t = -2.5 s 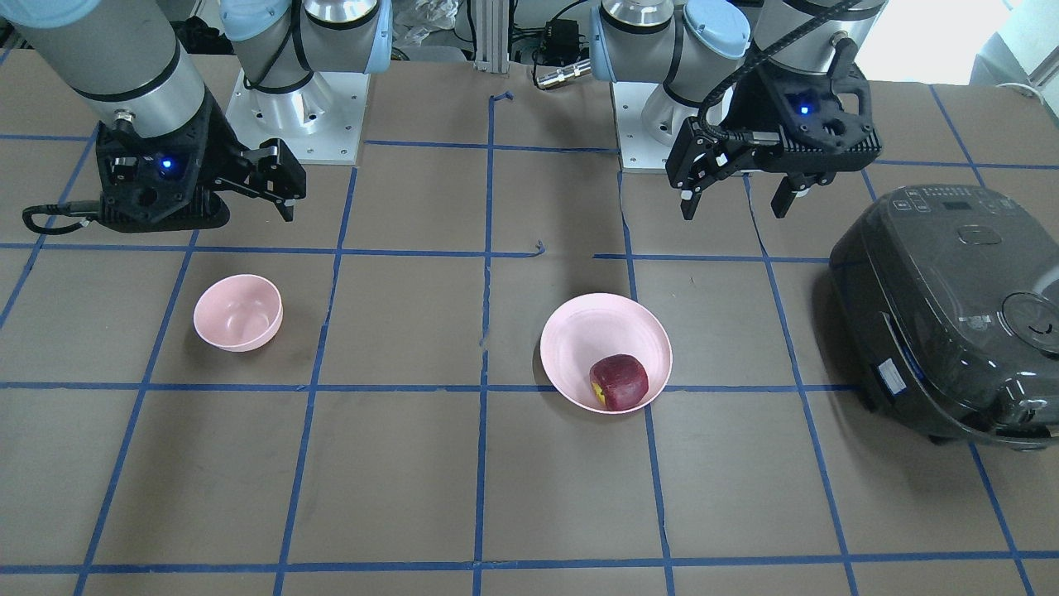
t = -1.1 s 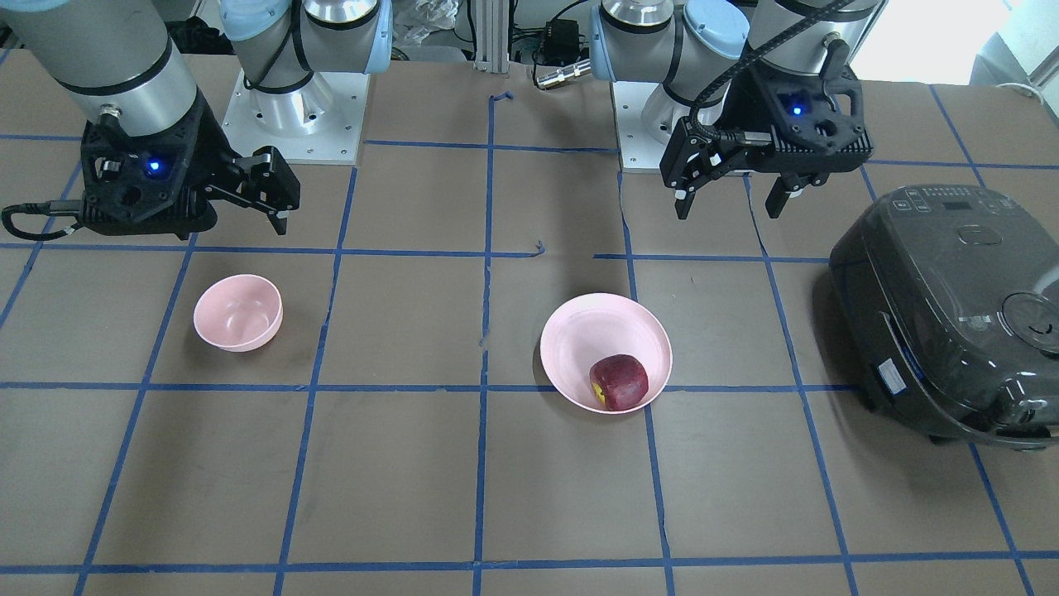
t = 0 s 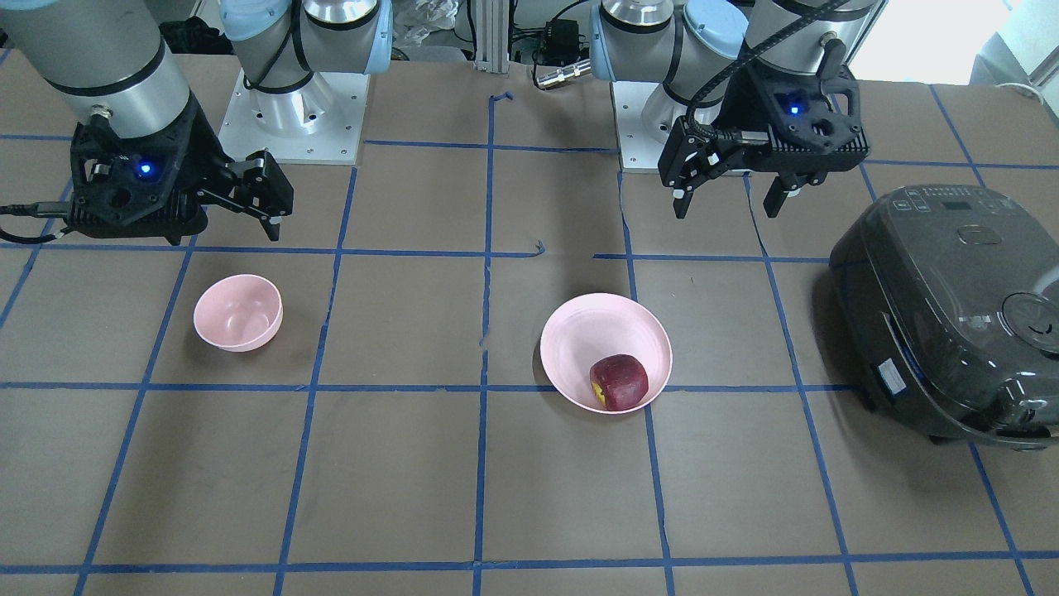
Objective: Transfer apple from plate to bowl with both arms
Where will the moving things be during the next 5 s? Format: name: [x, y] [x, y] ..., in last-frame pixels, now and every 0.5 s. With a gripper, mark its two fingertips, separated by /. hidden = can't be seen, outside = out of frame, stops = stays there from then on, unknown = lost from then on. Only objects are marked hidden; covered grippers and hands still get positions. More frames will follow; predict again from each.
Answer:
small pink bowl: [238, 313] [238, 313] [238, 313] [238, 313] [238, 313] [238, 313] [238, 313] [238, 313] [239, 314] [279, 317] [335, 320]
robot's left gripper: [764, 212]/[681, 214] [763, 212]/[681, 214] [763, 214]/[681, 216] [729, 259]/[655, 263] [684, 314]/[623, 331] [654, 347]/[603, 375] [639, 368]/[590, 396] [643, 373]/[593, 399] [635, 370]/[582, 391] [627, 372]/[569, 378] [633, 376]/[573, 375]
robot's right gripper: [272, 234]/[183, 237] [271, 219]/[182, 221] [273, 203]/[184, 206] [271, 213]/[183, 217] [194, 249]/[107, 260] [193, 298]/[120, 312] [215, 316]/[151, 331] [227, 318]/[174, 330] [221, 321]/[198, 325] [210, 326]/[207, 326] [295, 328]/[292, 328]

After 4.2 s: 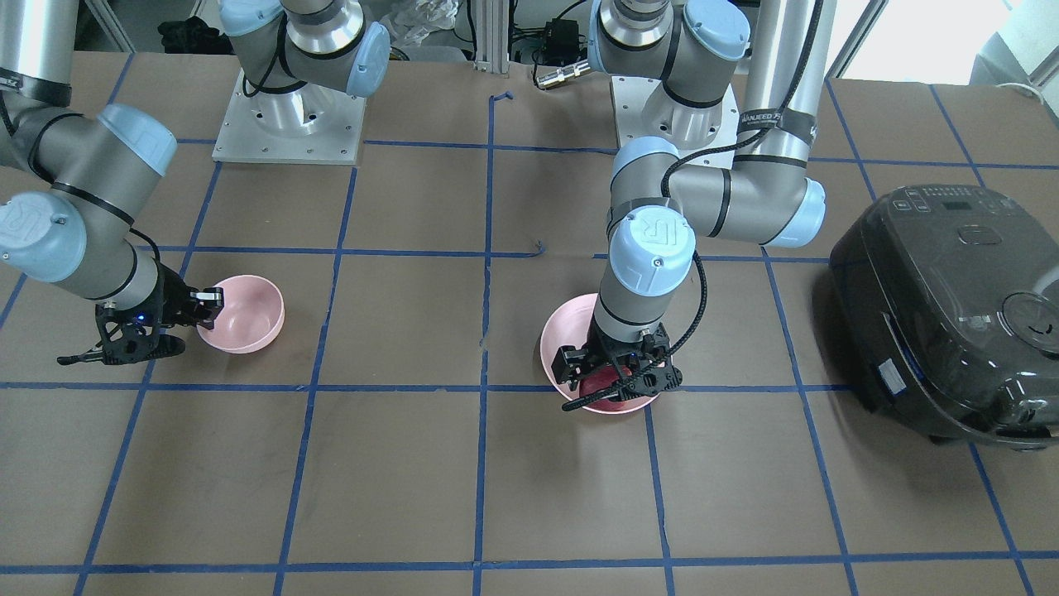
dark red apple: [611, 384] [609, 383] [608, 383] [607, 382] [606, 382] [599, 376] [543, 352] [470, 321] [410, 301] [396, 312] [396, 315]
small pink bowl: [240, 315] [296, 318] [353, 321] [385, 320] [394, 315] stops
robot's left gripper: [630, 370]/[575, 386] [627, 373]/[569, 376] [637, 378]/[577, 374] [636, 382]/[577, 375] [629, 383]/[581, 377] [626, 375]/[577, 370] [581, 347]/[530, 345] [489, 314]/[437, 314] [433, 292]/[383, 295] [421, 305]/[373, 308] [419, 313]/[370, 315]
robot's right gripper: [212, 322]/[205, 323] [223, 327]/[220, 328] [325, 328]/[322, 329] [356, 328]/[354, 328] [363, 319]/[359, 320] [372, 321]/[338, 327] [312, 319]/[239, 327] [207, 300]/[124, 299] [170, 296]/[87, 290] [163, 292]/[77, 290] [160, 293]/[72, 293]

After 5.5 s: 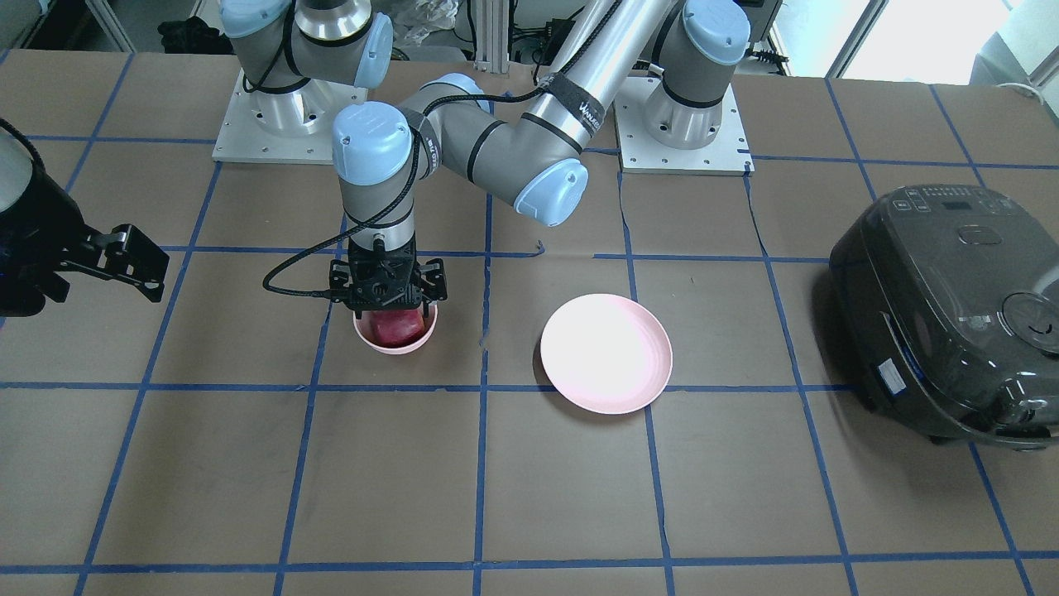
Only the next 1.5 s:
robot's left gripper: [423, 314]/[362, 316] [449, 313]/[382, 313] [596, 307]/[521, 306] [730, 253]/[647, 253]
robot's right gripper: [156, 294]/[68, 293] [150, 289]/[60, 286] [225, 271]/[136, 266] [299, 241]/[211, 237]

